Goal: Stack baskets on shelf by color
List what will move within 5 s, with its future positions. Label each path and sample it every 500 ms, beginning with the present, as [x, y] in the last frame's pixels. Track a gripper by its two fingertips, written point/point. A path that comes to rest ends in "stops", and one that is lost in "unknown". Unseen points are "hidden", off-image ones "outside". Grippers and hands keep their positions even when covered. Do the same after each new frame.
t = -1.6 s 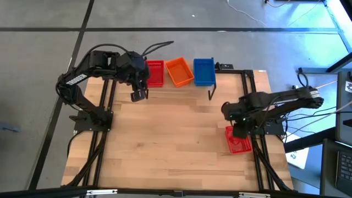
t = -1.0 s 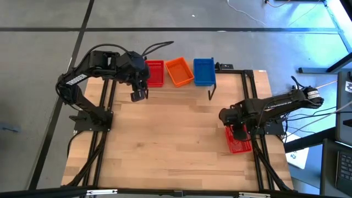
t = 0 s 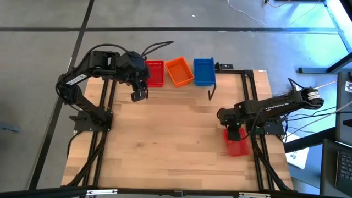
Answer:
red plastic basket: [237, 141] [216, 123] [196, 104] [182, 90] [180, 81] [177, 75] [177, 73] [177, 73] [176, 73] [174, 72] [166, 67]
robot's left gripper: [148, 81]/[148, 84] [148, 81]/[148, 84] [157, 87]/[158, 90] [165, 89]/[165, 93] [165, 86]/[165, 89] [166, 73]/[167, 77] [165, 70]/[166, 74] [168, 69]/[169, 73] [168, 66]/[168, 66] [168, 66]/[168, 66] [159, 64]/[159, 64]
robot's right gripper: [229, 131]/[229, 129] [217, 124]/[217, 124] [205, 95]/[205, 95] [191, 79]/[191, 78] [189, 72]/[189, 72] [188, 68]/[188, 68] [189, 66]/[189, 65] [189, 66]/[189, 66] [187, 67]/[188, 67] [183, 71]/[186, 67] [183, 70]/[188, 65]

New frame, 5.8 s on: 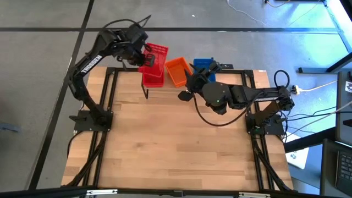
red plastic basket: [153, 60] [155, 65] [156, 66] [155, 65] [154, 64] [154, 64] [154, 64] [152, 65] [143, 67] [145, 69] [150, 68]
robot's left gripper: [145, 64]/[145, 64] [145, 68]/[145, 68] [147, 69]/[147, 69] [146, 69]/[146, 69] [145, 68]/[145, 68] [145, 68]/[145, 68] [144, 67]/[144, 67] [144, 67]/[144, 67] [134, 68]/[134, 68] [137, 73]/[137, 73] [143, 74]/[143, 74]
robot's right gripper: [185, 69]/[190, 64] [185, 69]/[190, 64] [185, 70]/[190, 65] [185, 70]/[190, 65] [185, 70]/[190, 65] [185, 70]/[190, 65] [176, 84]/[179, 77] [178, 84]/[181, 77] [179, 84]/[182, 77] [179, 82]/[182, 75] [177, 88]/[179, 81]

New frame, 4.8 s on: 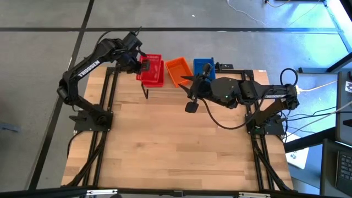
robot's right gripper: [178, 83]/[181, 76] [176, 97]/[177, 90] stops

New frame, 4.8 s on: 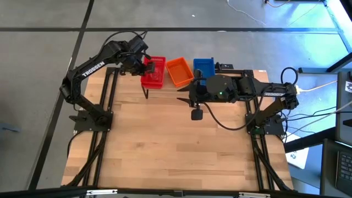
robot's left gripper: [145, 75]/[145, 75] [147, 74]/[147, 74] [144, 74]/[144, 74] [144, 73]/[144, 73] [144, 73]/[144, 73] [145, 73]/[145, 73] [145, 75]/[145, 75] [143, 76]/[145, 76] [142, 75]/[144, 75] [141, 78]/[143, 80] [144, 83]/[144, 86]
robot's right gripper: [177, 98]/[178, 91] [177, 97]/[177, 90] [177, 97]/[177, 91] [177, 98]/[177, 91] [177, 98]/[177, 91] [177, 98]/[177, 91] [177, 98]/[177, 91] [177, 98]/[177, 91] [177, 98]/[177, 91] [177, 98]/[177, 91] [183, 108]/[183, 101]

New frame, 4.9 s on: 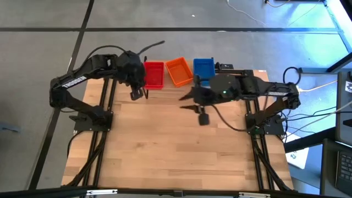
robot's left gripper: [145, 82]/[145, 85] [130, 87]/[131, 91] [119, 93]/[119, 96] [113, 93]/[112, 96] [119, 96]/[119, 98] [128, 97]/[128, 100] [136, 102]/[136, 105] [140, 107]/[140, 109] stops
robot's right gripper: [178, 106]/[178, 99] [201, 104]/[200, 97] [222, 103]/[221, 97] [229, 104]/[228, 99] [235, 106]/[234, 101] [230, 111]/[229, 106] [227, 116]/[226, 110] [225, 117]/[224, 112] stops

